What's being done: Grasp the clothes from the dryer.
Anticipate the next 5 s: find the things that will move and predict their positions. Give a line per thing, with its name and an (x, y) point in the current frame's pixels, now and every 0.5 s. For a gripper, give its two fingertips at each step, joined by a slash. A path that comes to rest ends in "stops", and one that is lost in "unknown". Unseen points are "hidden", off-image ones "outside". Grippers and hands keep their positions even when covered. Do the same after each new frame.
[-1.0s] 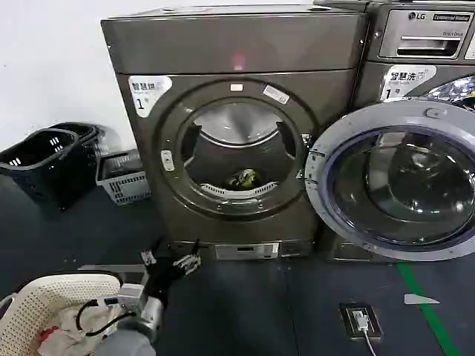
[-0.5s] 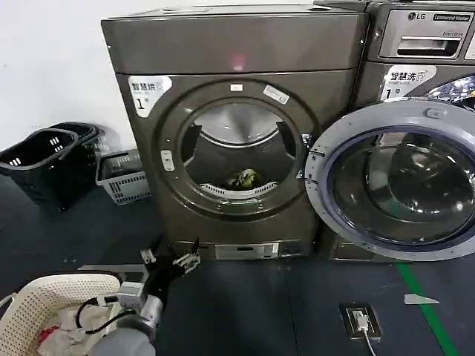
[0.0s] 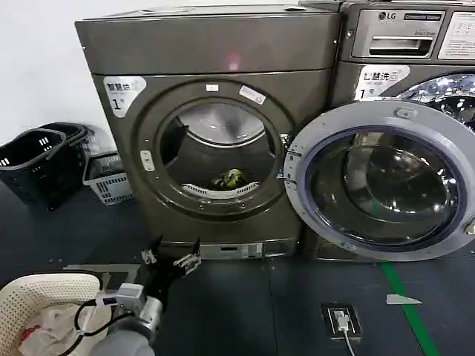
yellow-green and black garment: (229, 180) (217, 180) (206, 179) (204, 181) (205, 186) (207, 196) (205, 204) (203, 210) (201, 217) stops
robot's left gripper: (166, 233)/(195, 235) (168, 231)/(197, 233) (167, 230)/(196, 232) (158, 228)/(188, 229) (155, 223)/(186, 225) (157, 221)/(187, 223) (157, 222)/(187, 224) (156, 221)/(187, 223) (159, 206)/(188, 207) (173, 177)/(197, 178) (188, 163)/(208, 167)

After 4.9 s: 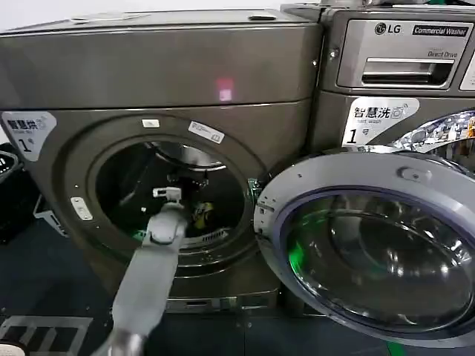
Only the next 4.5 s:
yellow-green and black garment: (201, 217) (201, 217) (201, 217) (201, 217) (201, 217) (201, 216) (202, 211) (199, 203) (197, 194) (195, 189)
robot's left gripper: (183, 163)/(205, 166) (212, 178)/(226, 191) (205, 199)/(207, 217) (193, 206)/(190, 225) (197, 224)/(197, 225) (199, 226)/(199, 226) (211, 211)/(211, 211) (208, 180)/(208, 180) (192, 161)/(192, 161) (185, 163)/(185, 163)

